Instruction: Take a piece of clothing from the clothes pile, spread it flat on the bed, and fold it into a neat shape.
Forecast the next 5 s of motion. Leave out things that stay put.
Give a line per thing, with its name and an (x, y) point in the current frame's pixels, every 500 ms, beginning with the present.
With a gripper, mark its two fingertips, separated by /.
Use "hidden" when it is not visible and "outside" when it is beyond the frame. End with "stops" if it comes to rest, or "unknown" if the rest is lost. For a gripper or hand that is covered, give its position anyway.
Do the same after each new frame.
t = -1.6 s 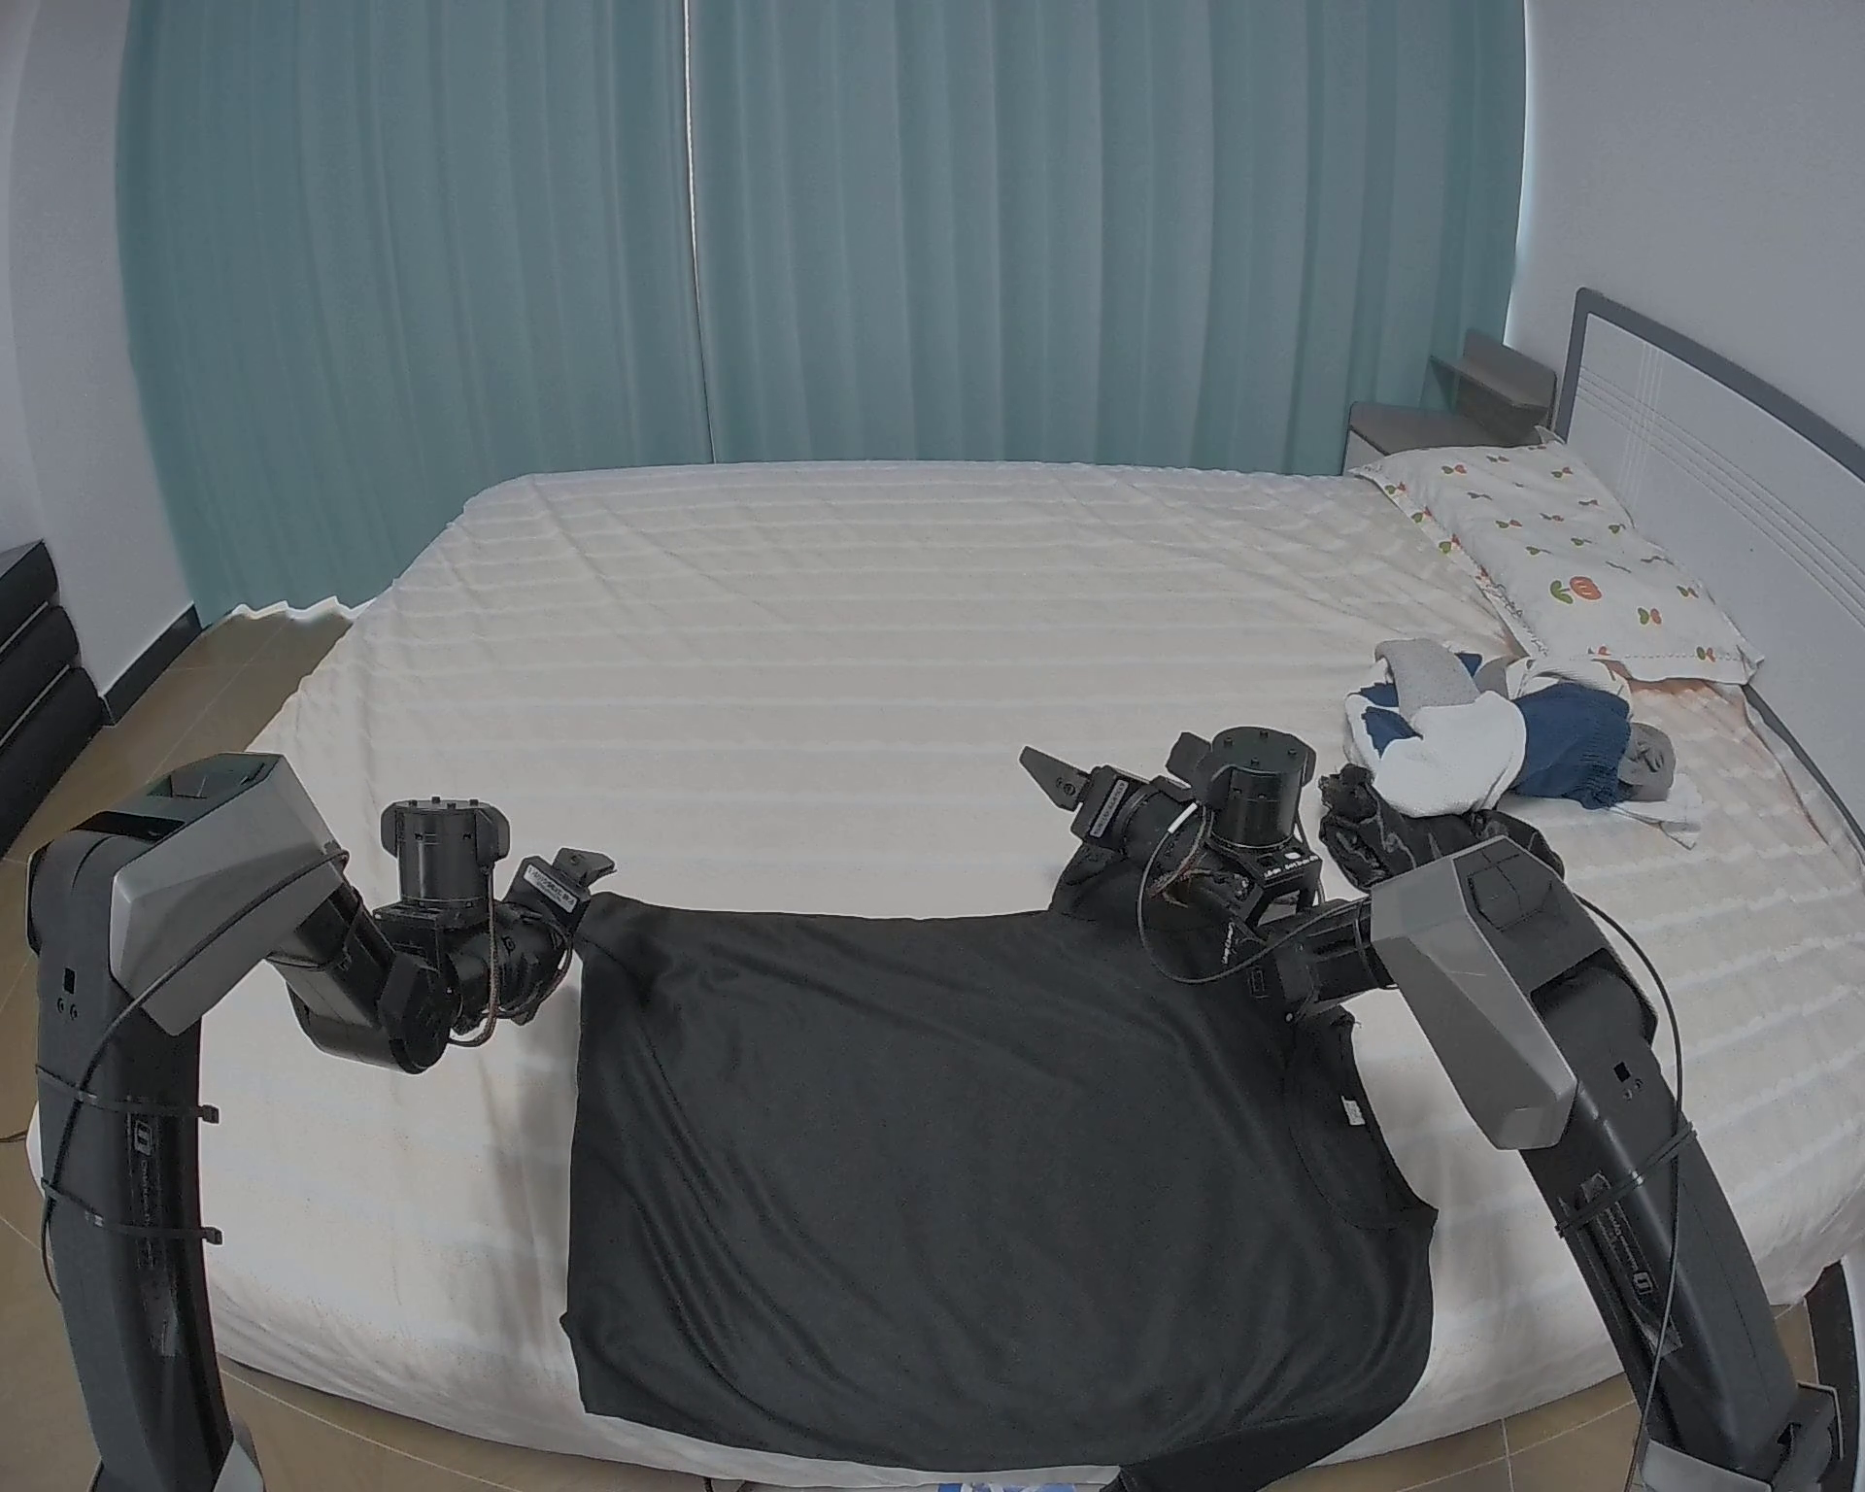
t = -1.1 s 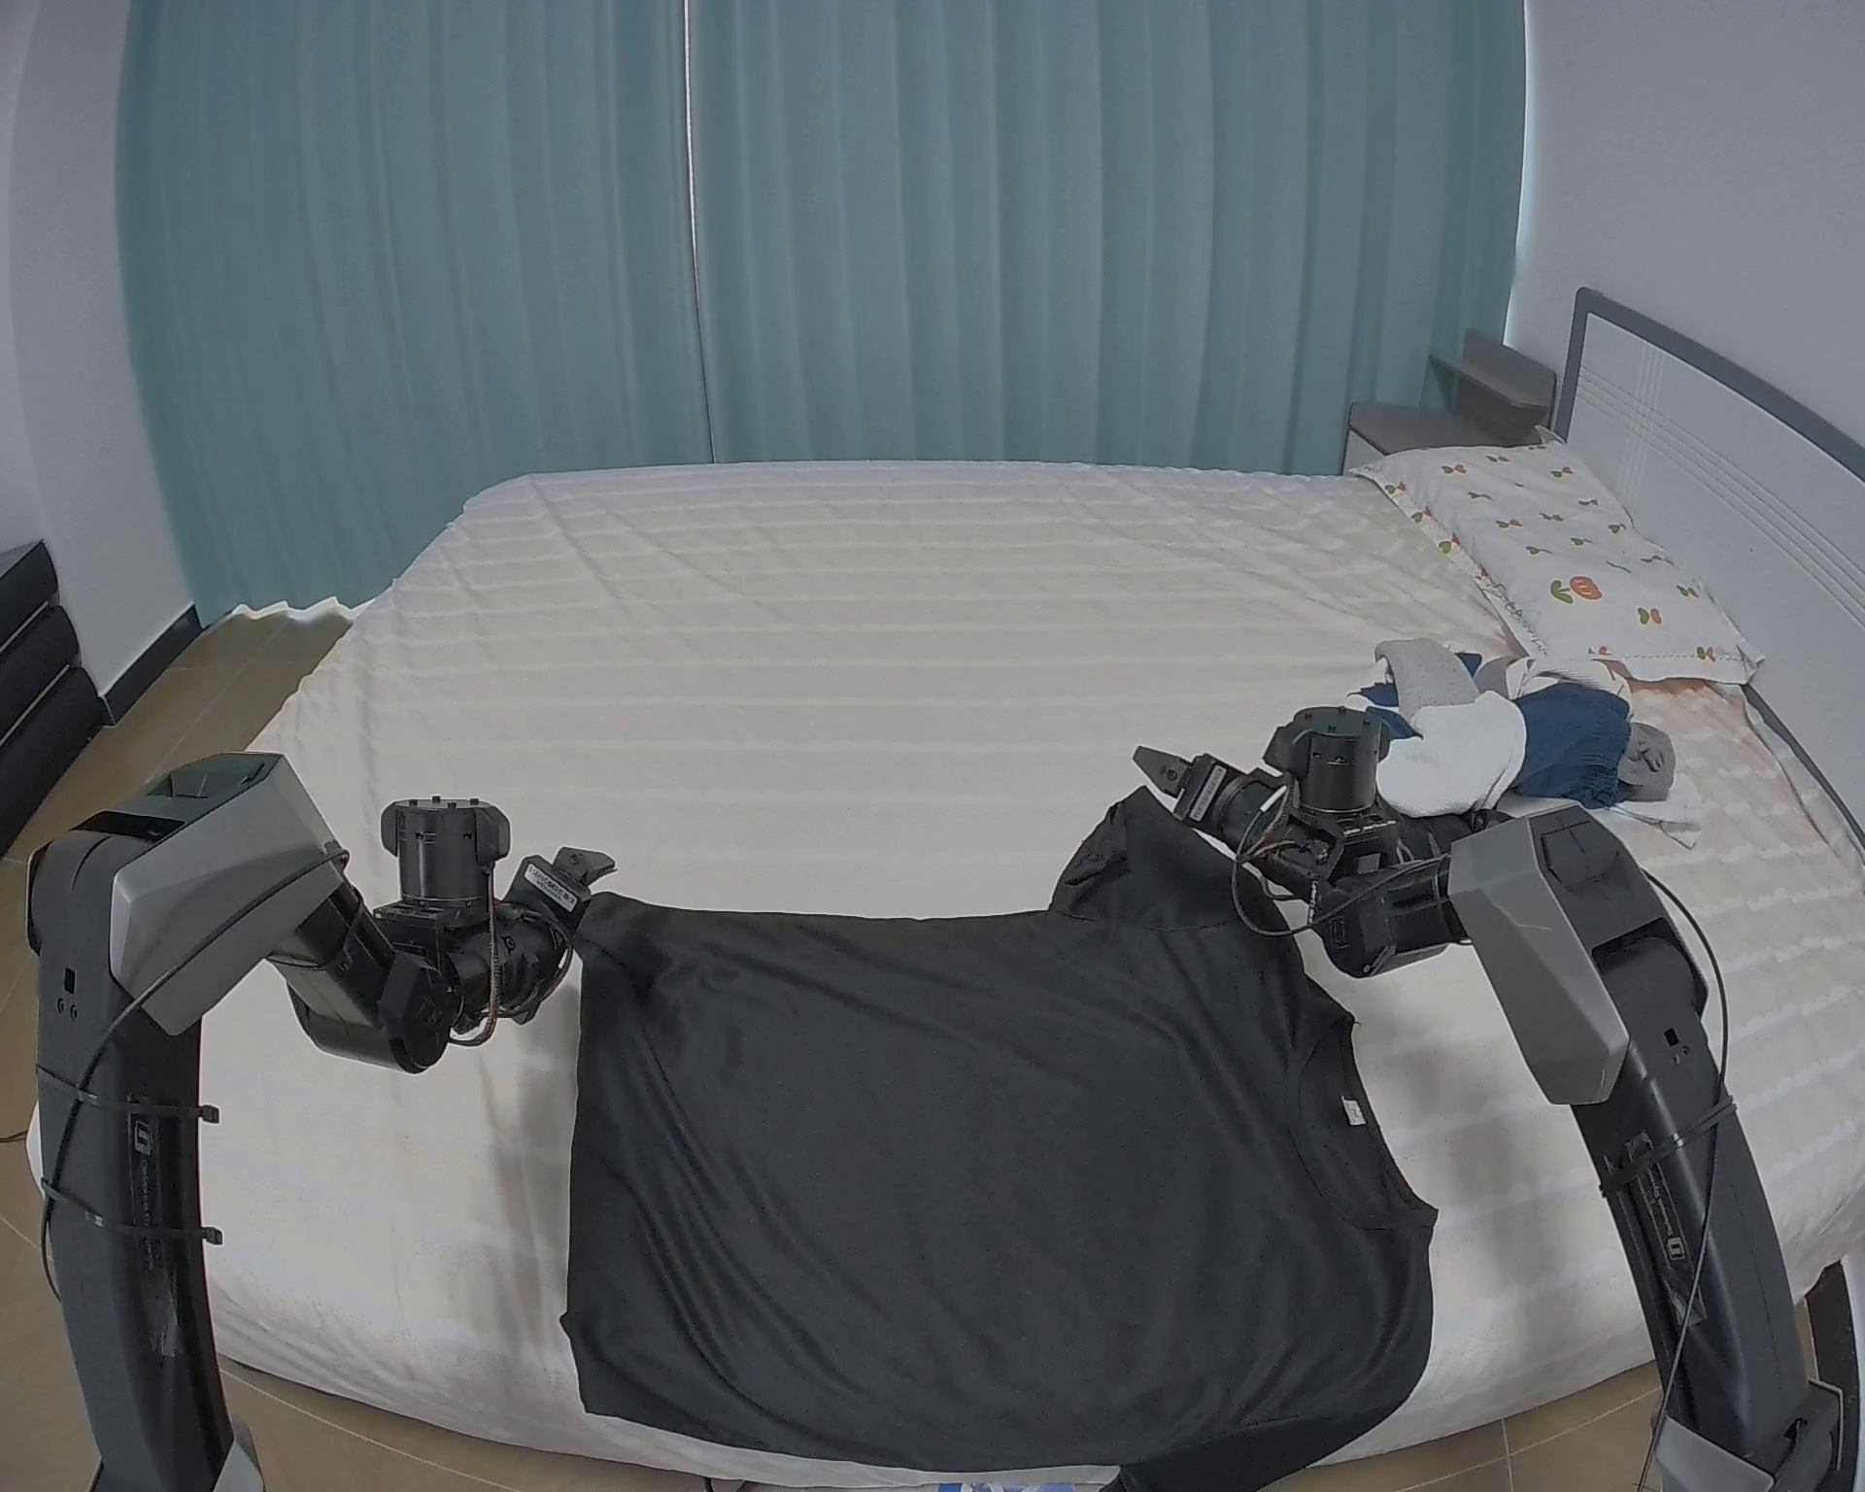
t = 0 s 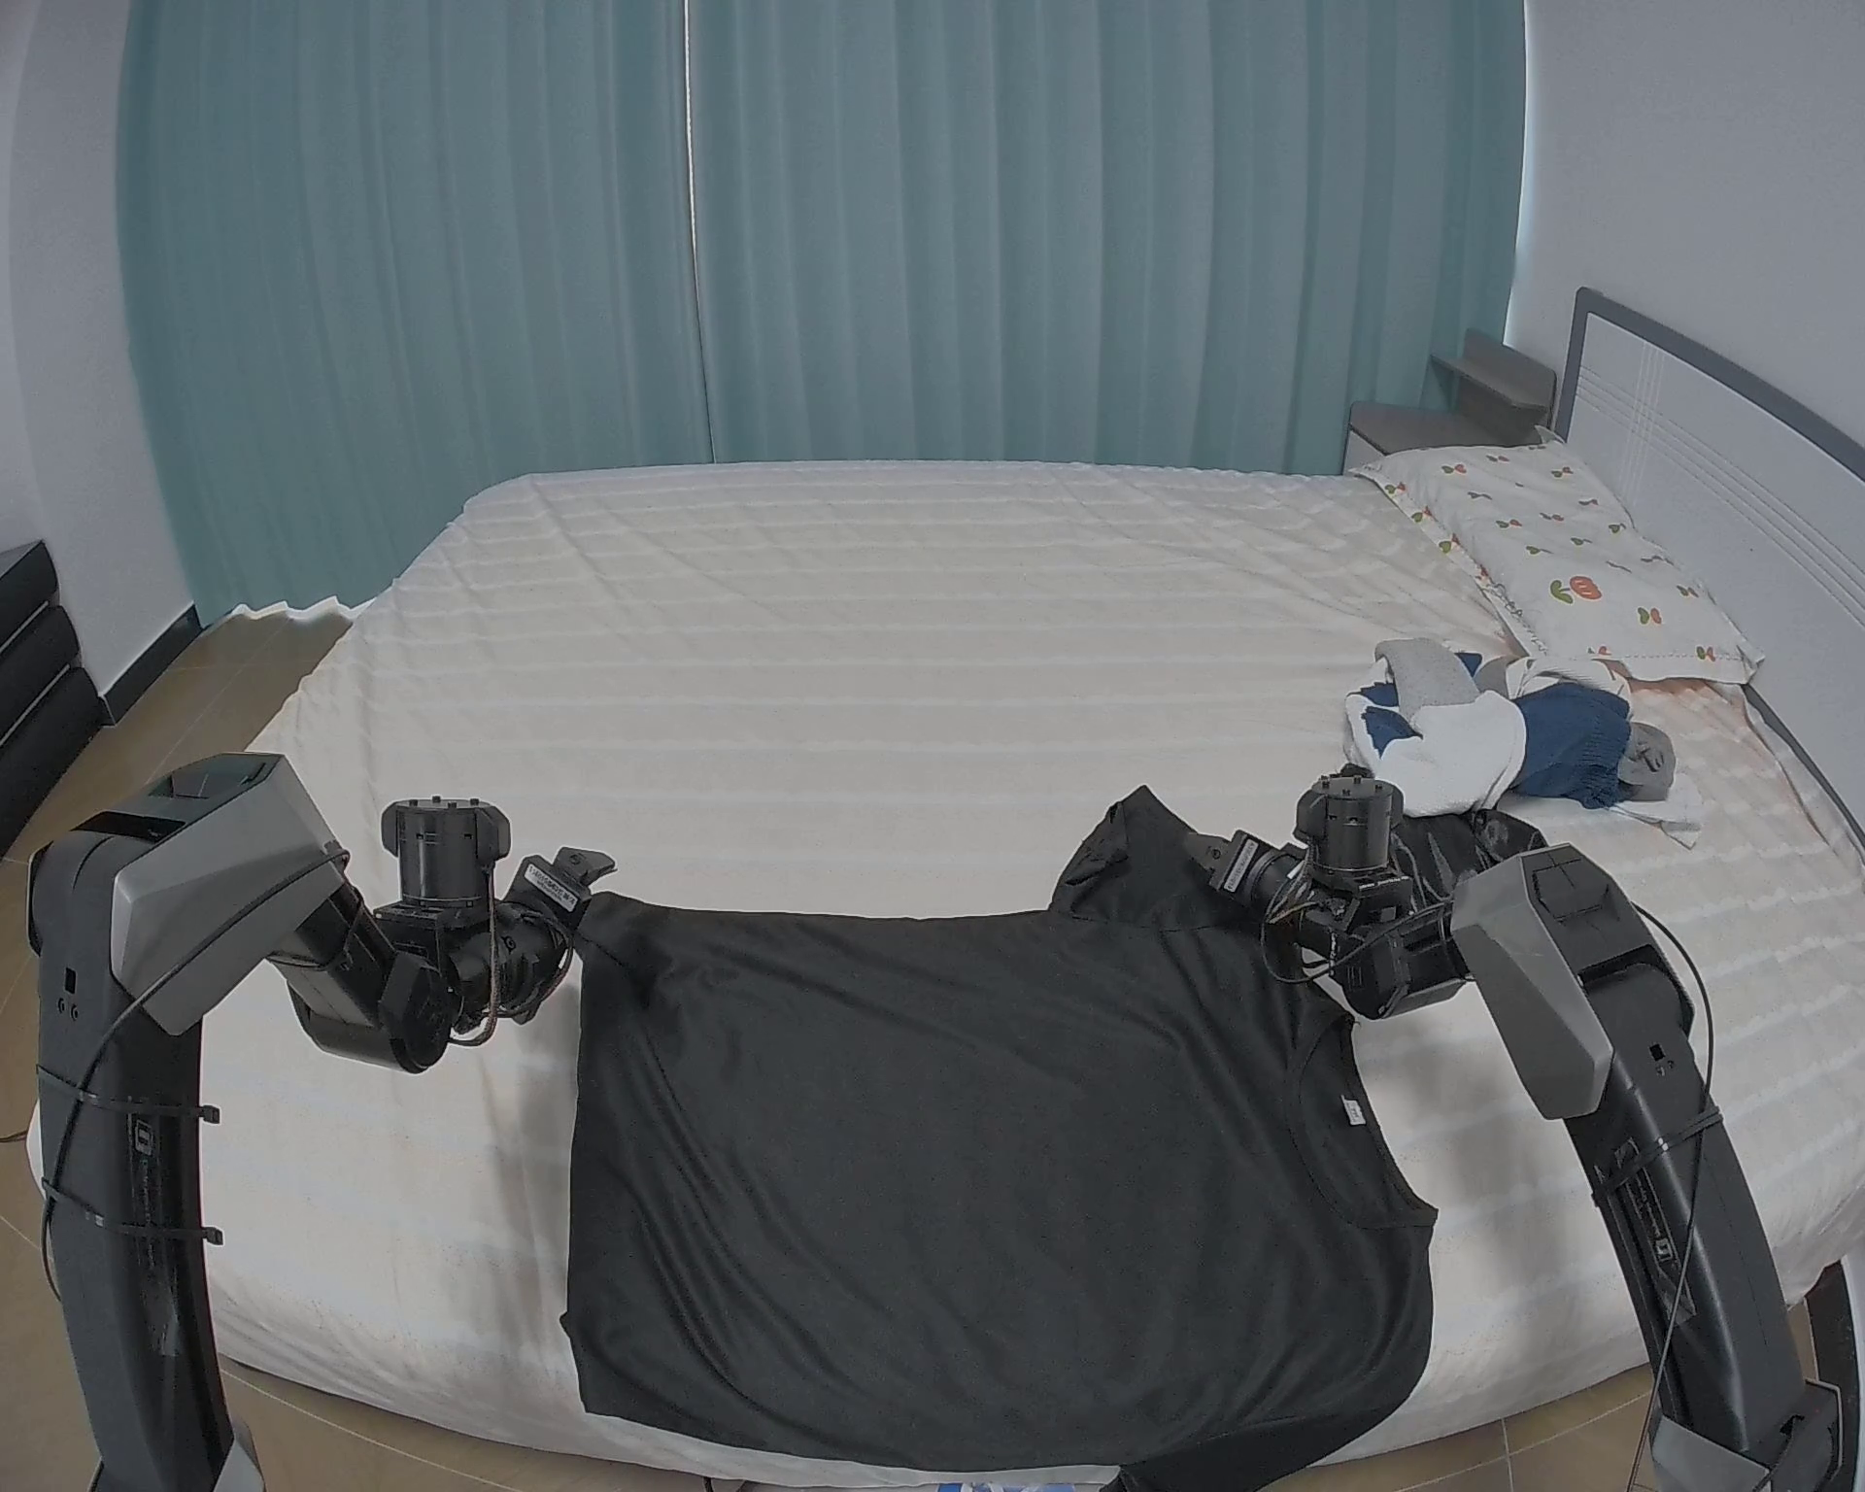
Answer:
robot's left gripper: (560, 966)/(611, 865) (560, 965)/(611, 865) (559, 962)/(609, 862) (549, 949)/(597, 849) (549, 952)/(597, 851) (550, 951)/(599, 851) (553, 953)/(606, 857) (579, 948)/(637, 855) (588, 916)/(662, 839) (657, 903)/(673, 888) (626, 879)/(630, 874)
robot's right gripper: (1199, 829)/(1264, 863) (1251, 832)/(1256, 834) (1261, 828)/(1266, 830) (1245, 796)/(1323, 843) (1212, 837)/(1291, 881) (1278, 838)/(1282, 841) (1311, 814)/(1315, 817) (1319, 824)/(1324, 827) (1276, 820)/(1352, 869) (1276, 831)/(1352, 880) (1301, 845)/(1317, 856)

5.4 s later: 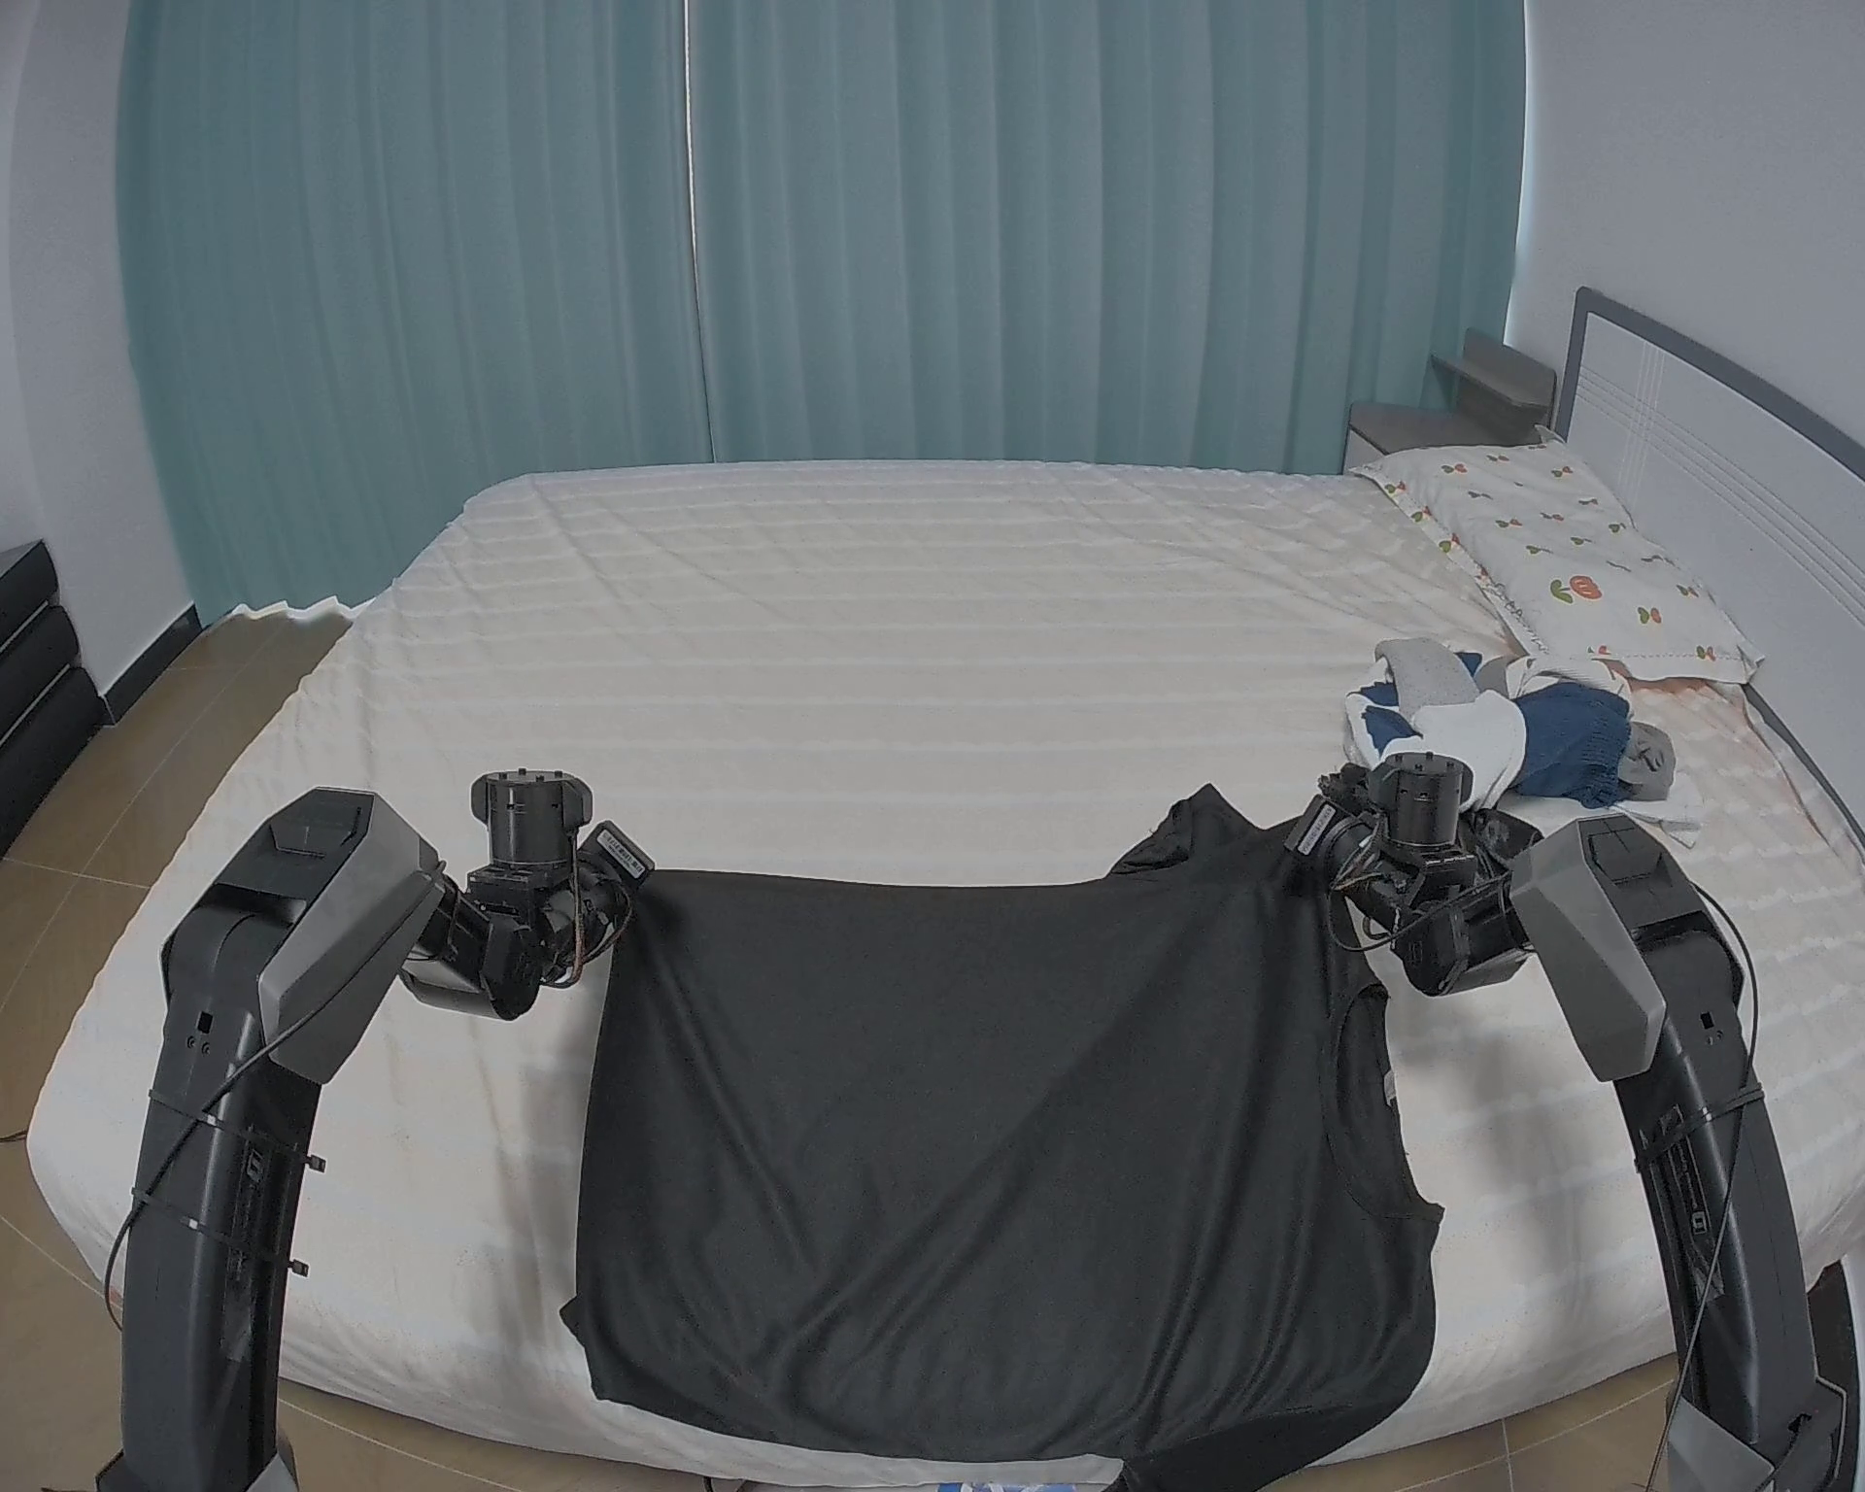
black T-shirt: (1017, 1148) (1018, 1147) (1020, 1145) (1020, 1145) (1017, 1116) (1018, 1060) (1020, 1046) (1021, 1045) (1027, 1038) stops
robot's left gripper: (620, 872)/(623, 868) (618, 866)/(622, 862) (598, 903)/(653, 838) (580, 925)/(646, 842) (564, 1000)/(632, 910) (575, 1141)/(663, 1062) (598, 1129)/(693, 1059) (632, 1088)/(638, 1084) (650, 1044)/(655, 1041) (638, 989)/(642, 985) (601, 1030)/(669, 970)
robot's right gripper: (1318, 810)/(1322, 813) (1327, 767)/(1331, 769) (1274, 808)/(1336, 843) (1304, 812)/(1381, 860) (1334, 918)/(1412, 973) (1363, 1030)/(1426, 1097) (1359, 1055)/(1422, 1121) stops

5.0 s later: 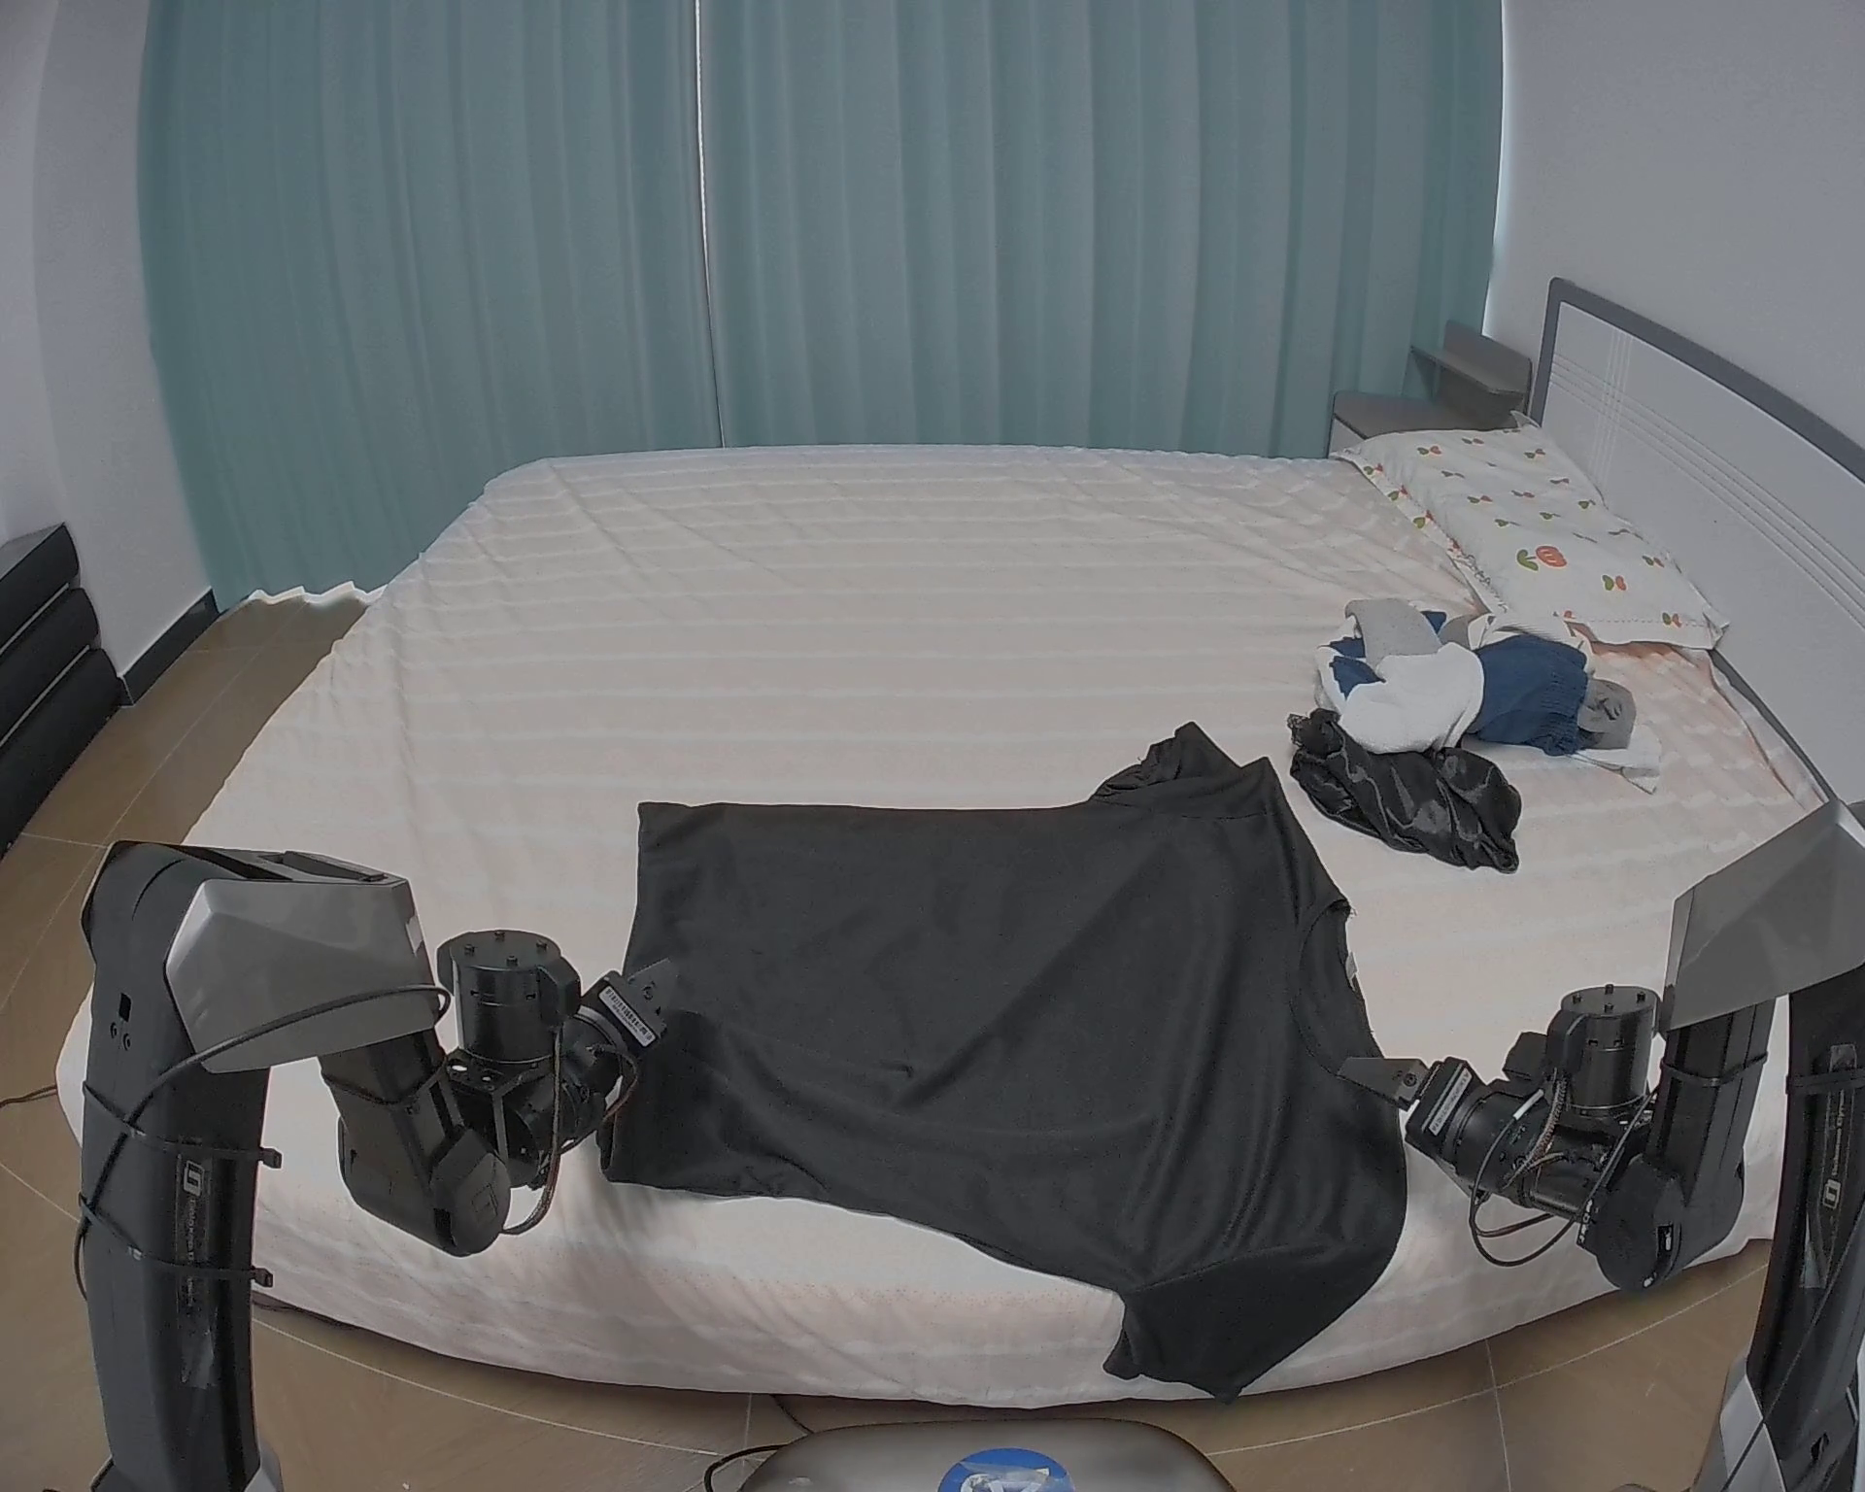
robot's left gripper: (601, 1030)/(669, 970) (548, 1123)/(622, 1040) (546, 1157)/(616, 1067) (539, 1180)/(606, 1076) (538, 1173)/(621, 1079) (500, 1164)/(589, 1080) (556, 1169)/(660, 1098) (603, 1138)/(609, 1134) (571, 1151)/(577, 1147) (511, 1217)/(518, 1214) (488, 1235)/(495, 1233)
robot's right gripper: (1350, 1059)/(1412, 1124) (1359, 1073)/(1418, 1141) (1360, 1089)/(1417, 1159) (1359, 1091)/(1417, 1161) (1359, 1088)/(1416, 1159) (1360, 1086)/(1417, 1156) (1360, 1084)/(1417, 1154) (1359, 1084)/(1417, 1154) (1360, 1087)/(1418, 1157) stops

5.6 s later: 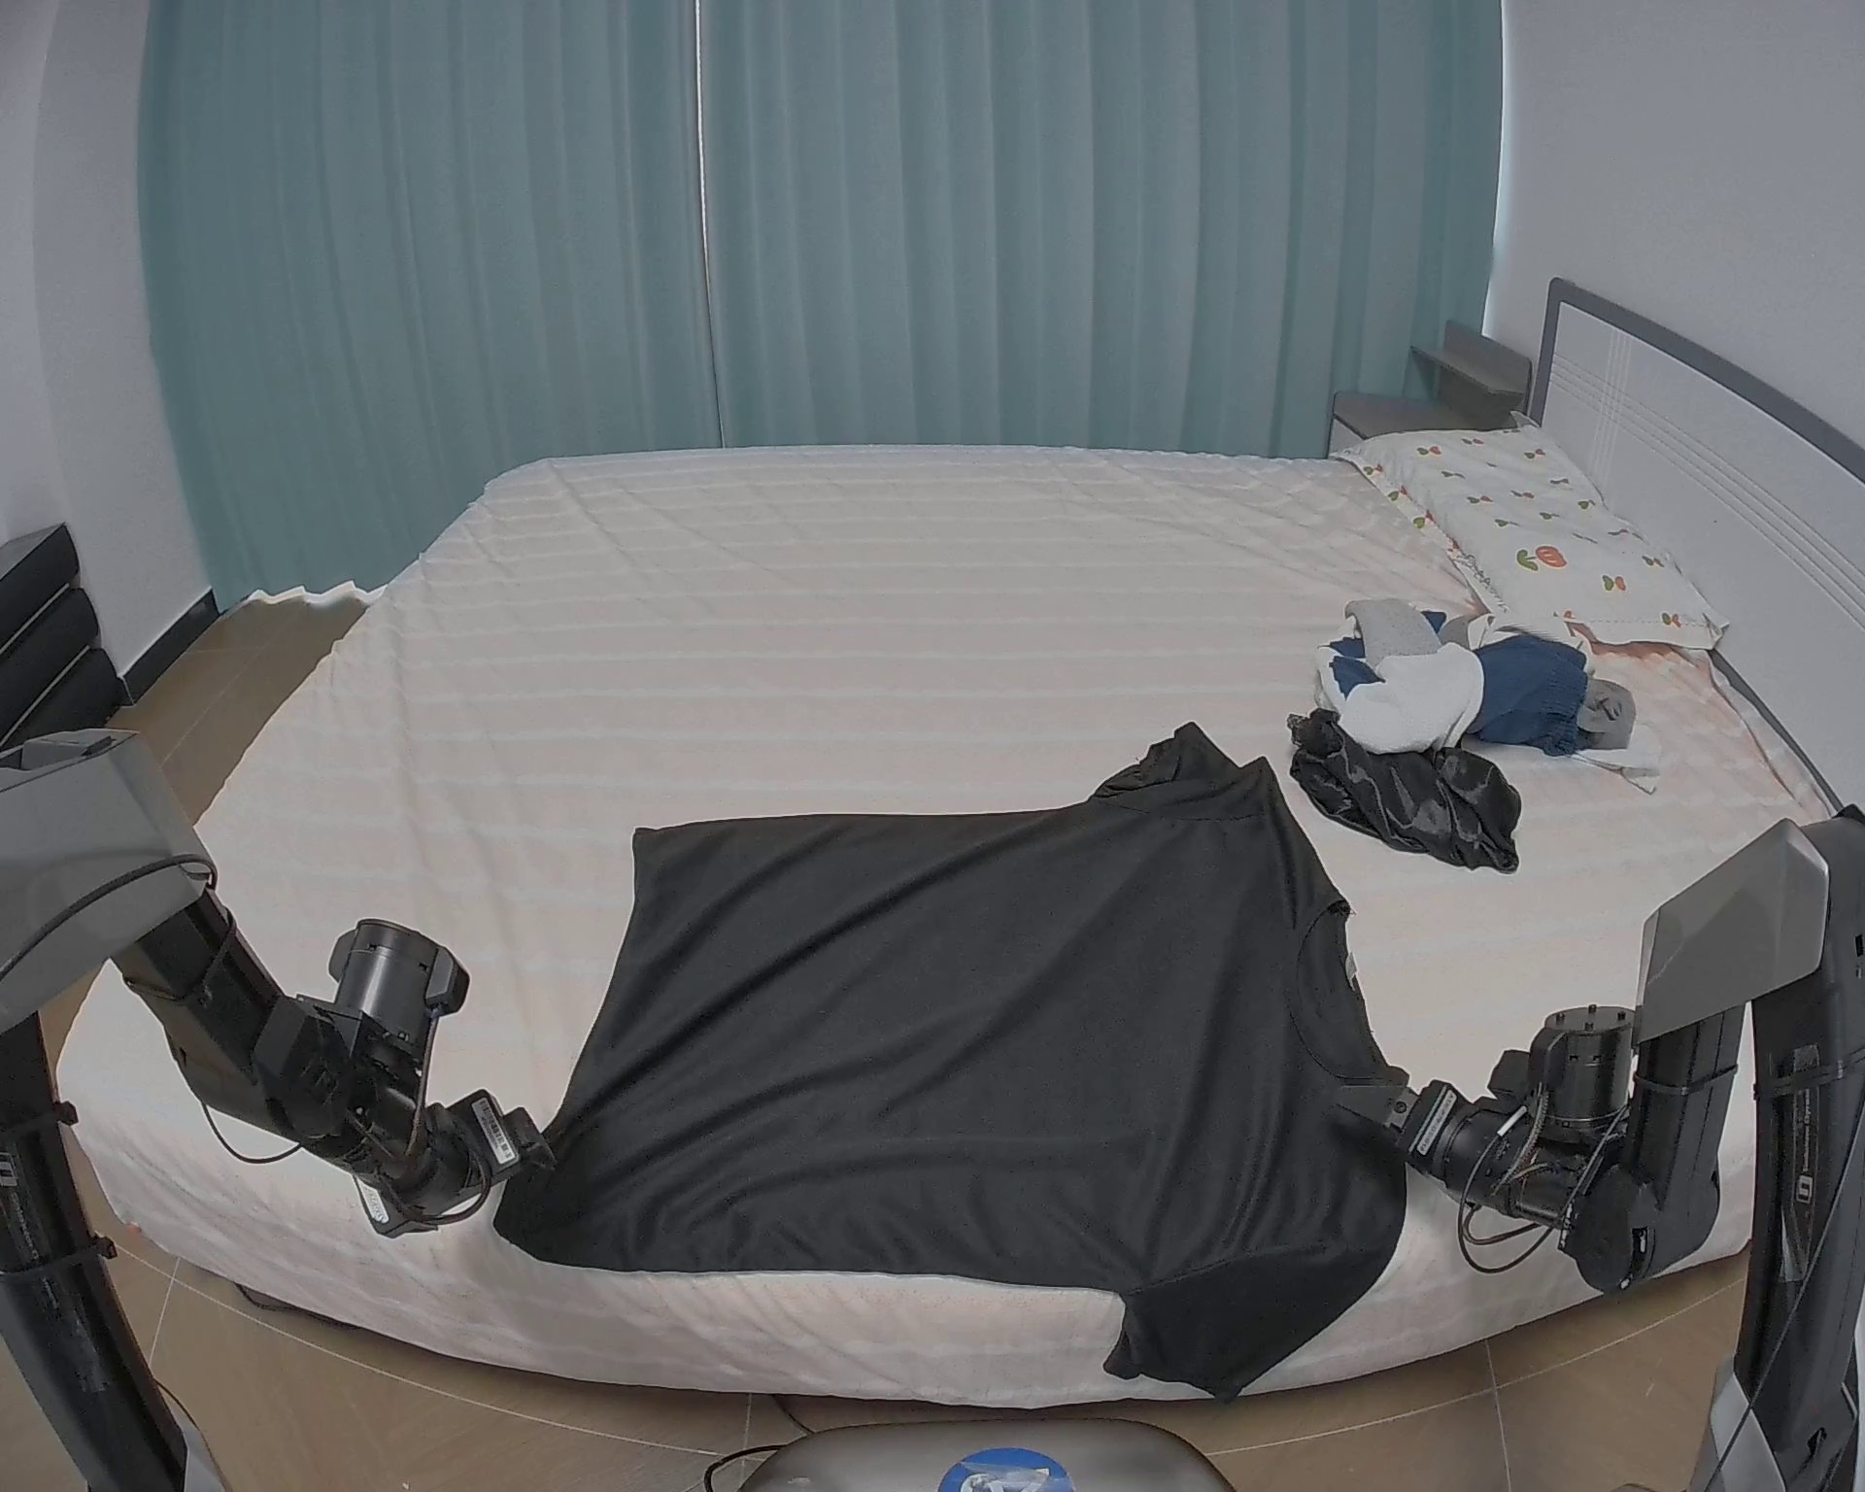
robot's left gripper: (437, 1219)/(549, 1161) (464, 1148)/(567, 1074) (547, 1112)/(644, 1033) (558, 1073)/(651, 998) (592, 1034)/(599, 1029) (554, 991)/(558, 986) (552, 997)/(557, 992) (554, 1000)/(559, 996) (530, 1031)/(589, 963) (520, 1103)/(594, 1015) (531, 1218)/(642, 1175)
robot's right gripper: (1344, 1086)/(1404, 1137) (1404, 1040)/(1407, 1042) (1401, 999)/(1408, 1005) (1385, 991)/(1443, 1042) (1373, 1046)/(1433, 1090) (1358, 1085)/(1421, 1119) (1372, 1113)/(1387, 1120) (1421, 1120)/(1425, 1122) (1398, 1094)/(1451, 1112) stops

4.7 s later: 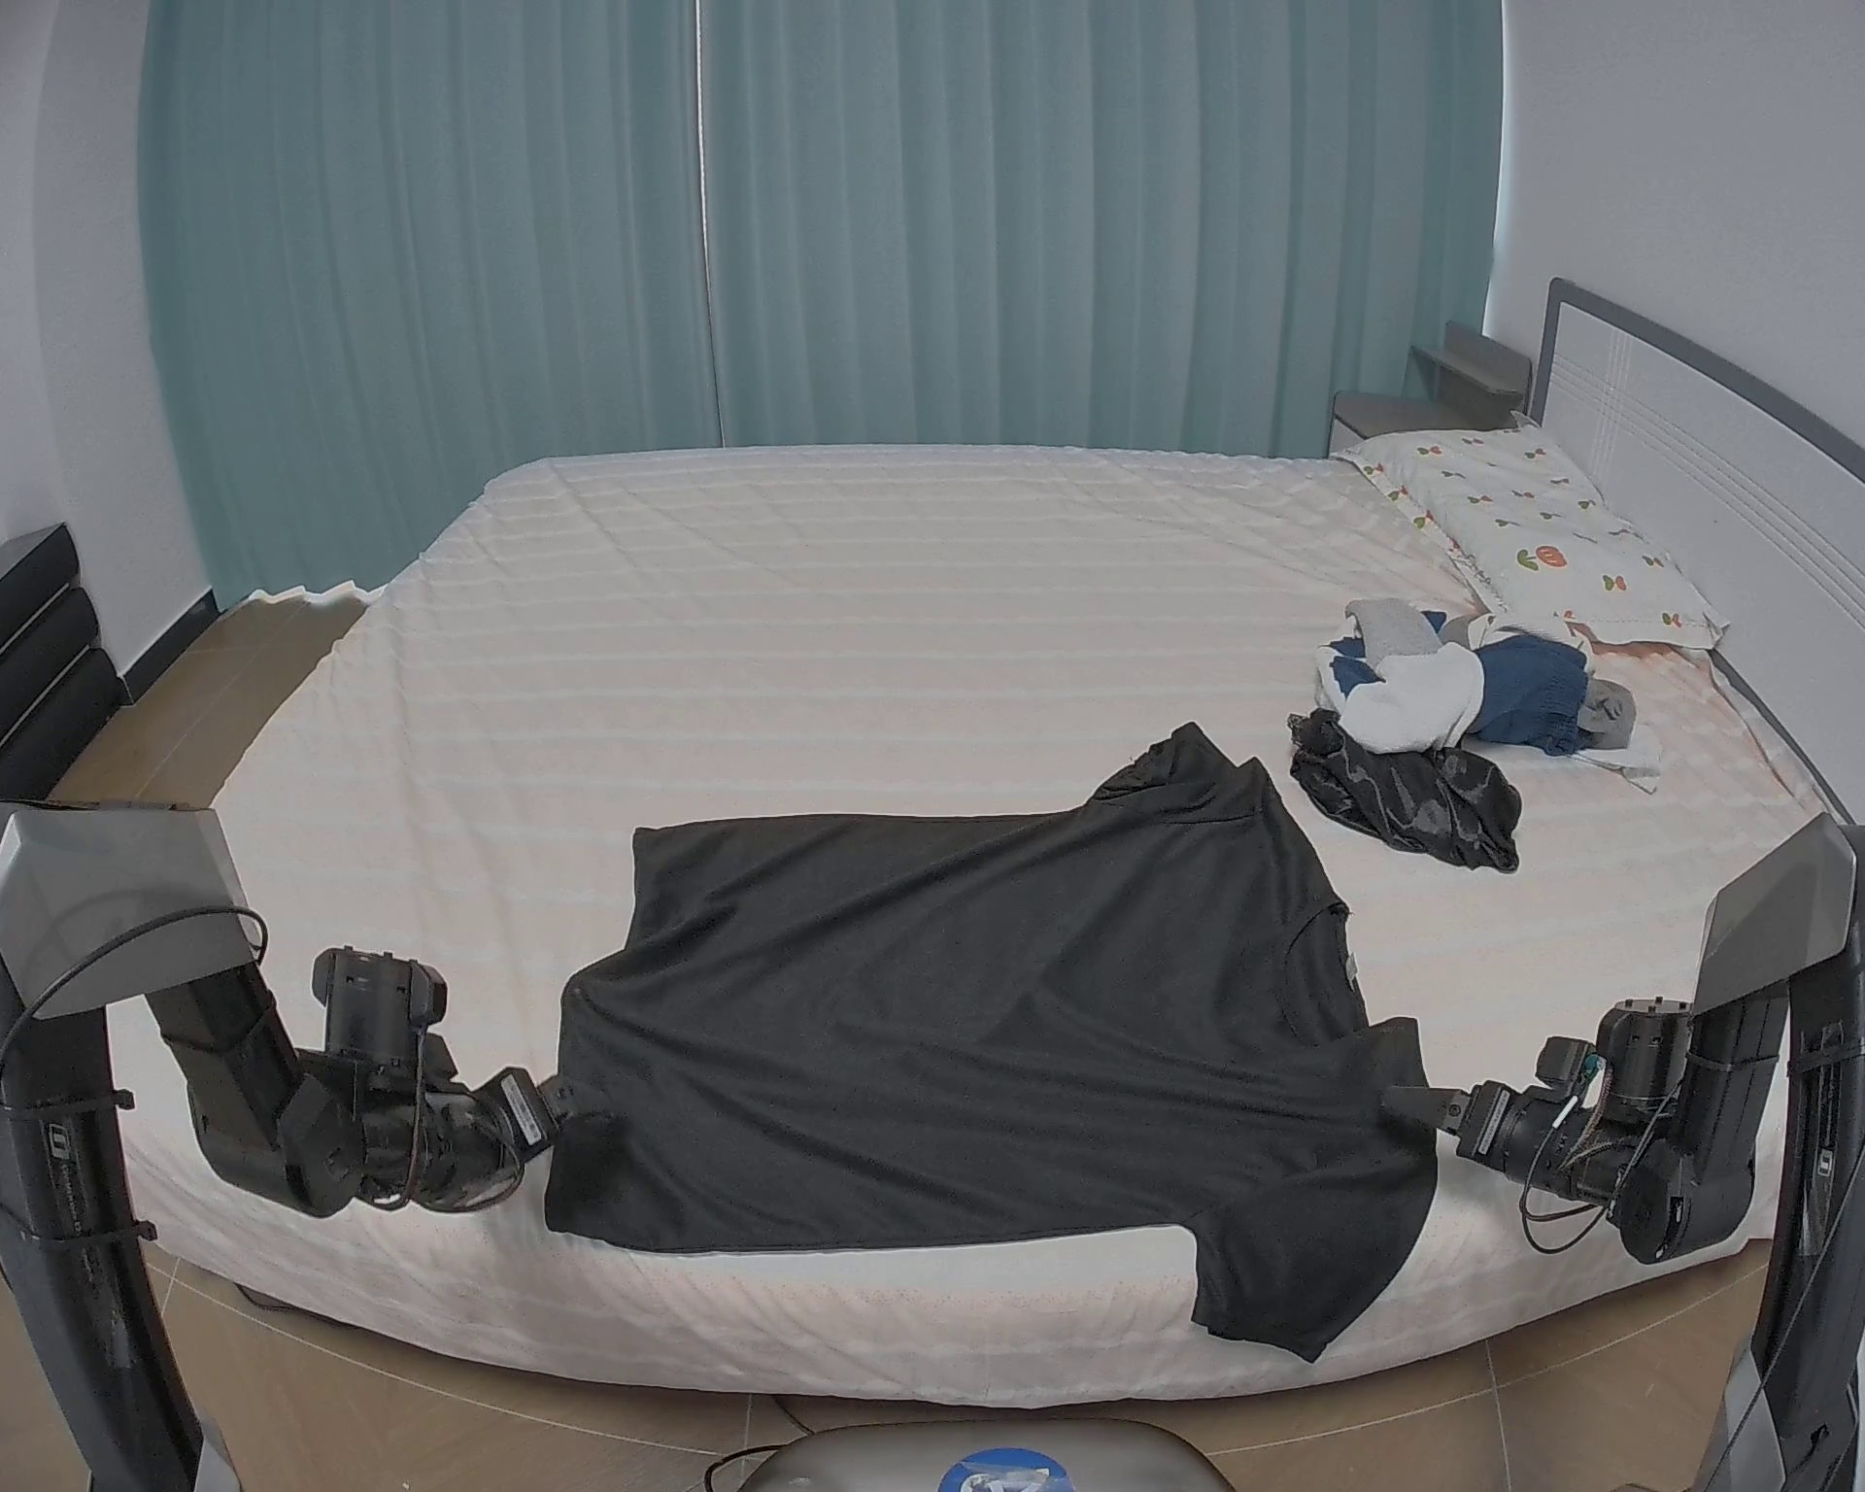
black T-shirt: (1002, 1037) (1002, 1037) (1002, 1037) (1002, 1036) (1002, 1035) (1002, 1035) (1002, 1035) (1002, 1049) (997, 1080) (994, 1109) (995, 1107)
robot's left gripper: (517, 1163)/(609, 1101) (542, 1233)/(658, 1196) (576, 1211)/(605, 1202) (573, 1195)/(580, 1192) (571, 1186)/(579, 1183) (573, 1186)/(580, 1184) (569, 1191)/(577, 1188) (537, 1216)/(545, 1213) (517, 1269)/(525, 1267) (509, 1335)/(518, 1333) (504, 1353)/(513, 1352)
robot's right gripper: (1395, 1085)/(1458, 1116) (1394, 1087)/(1457, 1118) (1391, 1100)/(1452, 1131) (1376, 1158)/(1445, 1170) (1344, 1228)/(1418, 1222) (1363, 1225)/(1396, 1223) (1390, 1218)/(1394, 1218) (1424, 1243)/(1428, 1243) (1439, 1286)/(1443, 1286) (1446, 1308)/(1450, 1307) (1451, 1300)/(1455, 1298)

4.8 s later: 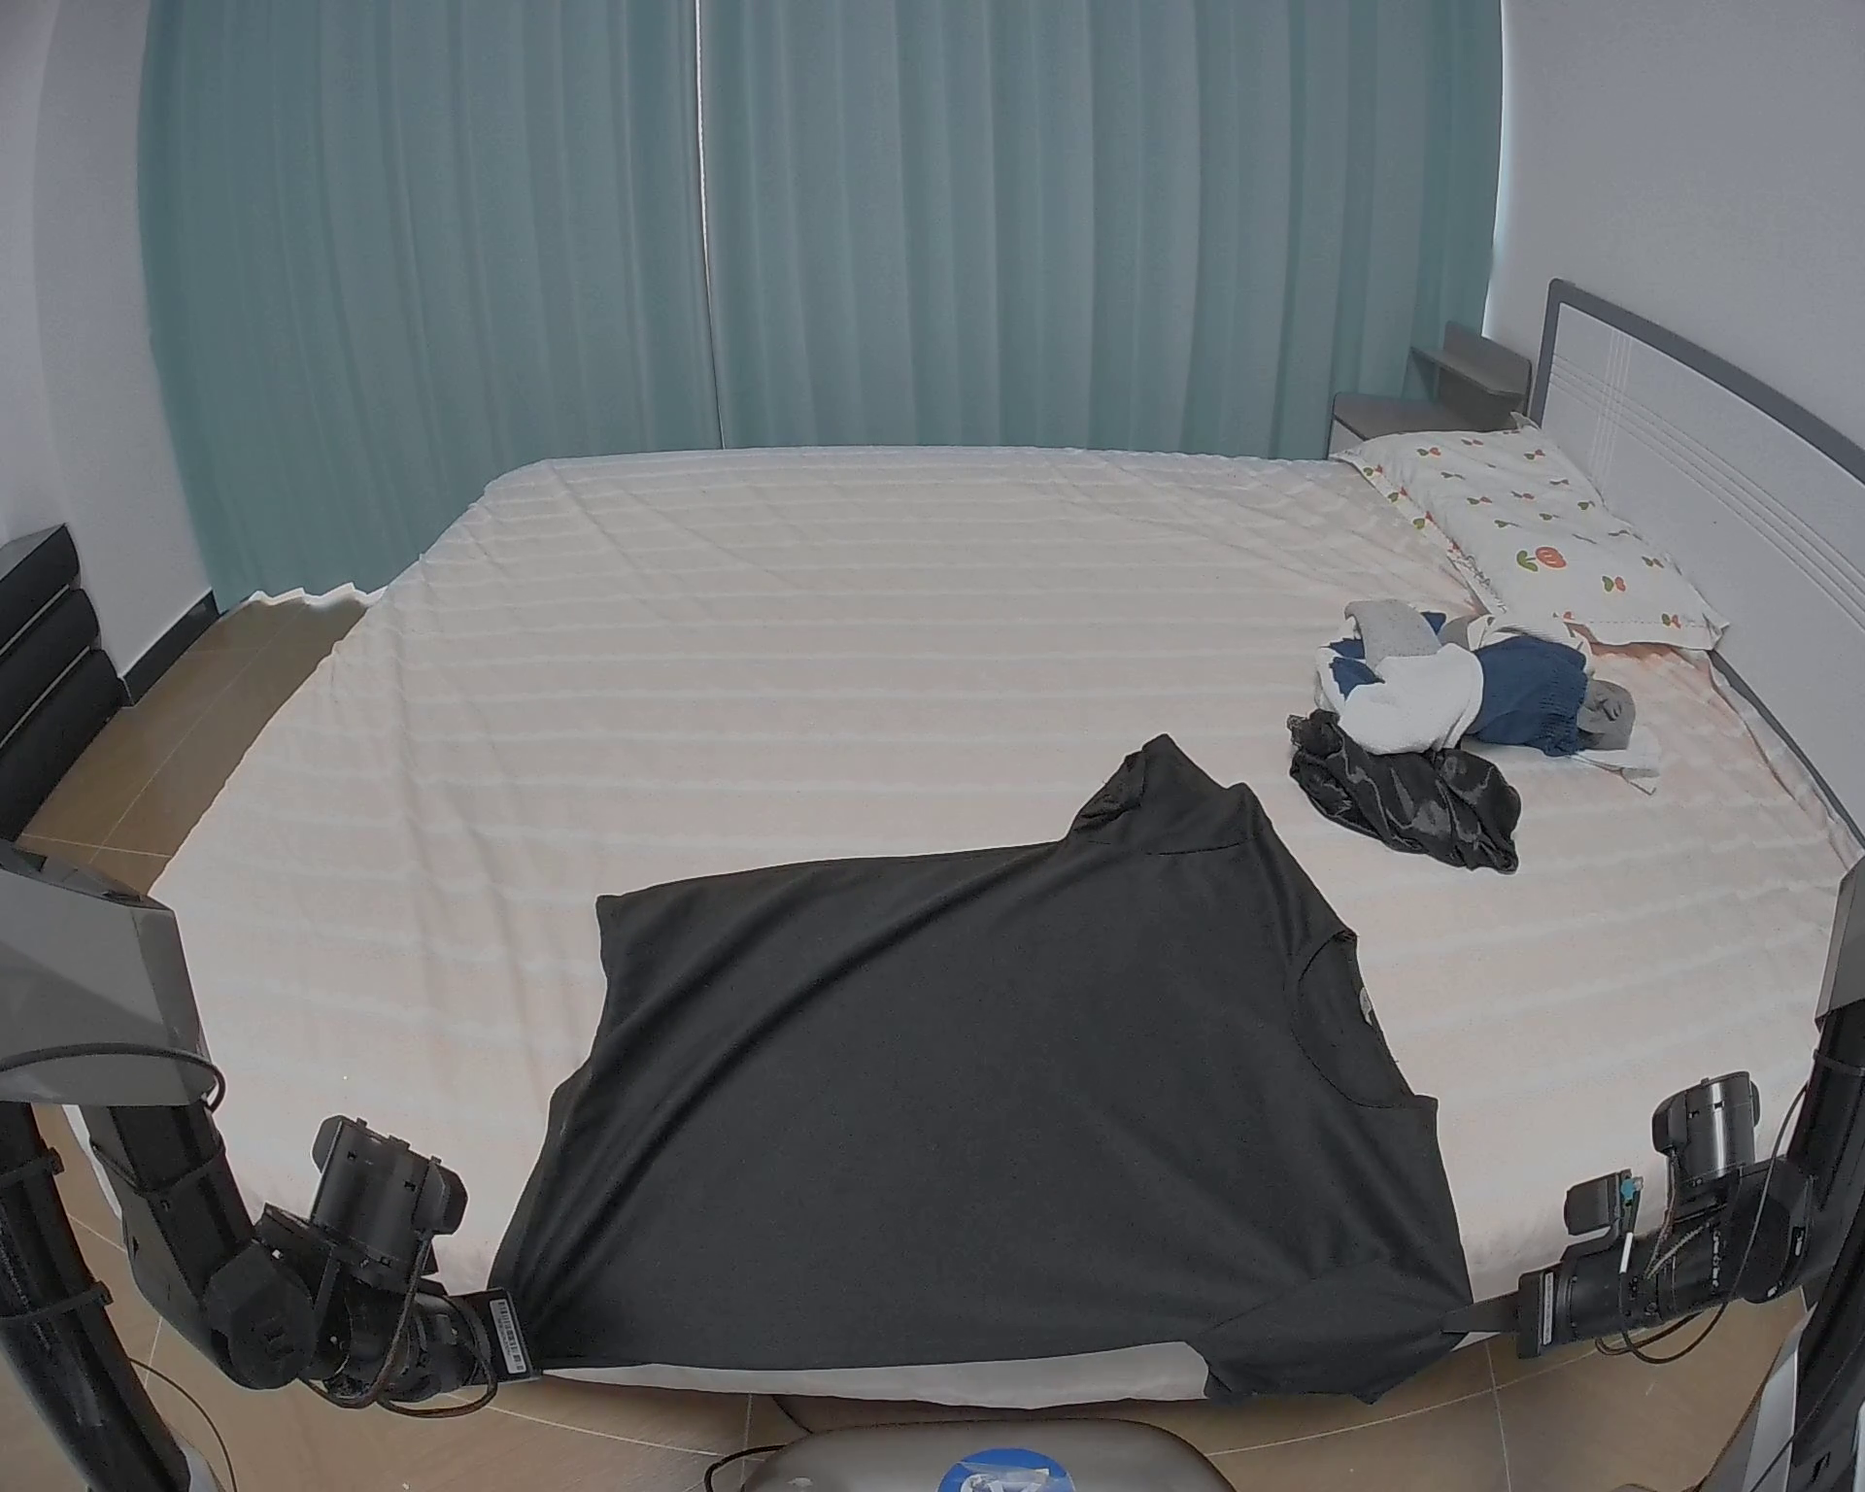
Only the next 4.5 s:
black T-shirt: (994, 1119) (998, 1090) (1002, 1061) (1005, 1032) stops
robot's left gripper: (507, 1351)/(516, 1350) (511, 1283)/(519, 1281) (507, 1173)/(515, 1168) (463, 1196)/(470, 1191) (480, 1161)/(488, 1156) (533, 1111)/(540, 1106) (559, 1096)/(566, 1090) (513, 1142)/(609, 1061) (515, 1152)/(597, 1053) (502, 1117)/(567, 1002)
robot's right gripper: (1450, 1315)/(1454, 1314) (1452, 1241)/(1456, 1240) (1456, 1130)/(1459, 1130) (1466, 1099)/(1469, 1099) (1449, 1078)/(1452, 1078) (1399, 1048)/(1403, 1049) (1375, 1048)/(1379, 1049) (1355, 1030)/(1419, 1062) (1408, 940)/(1438, 1016) (1395, 980)/(1422, 1056)

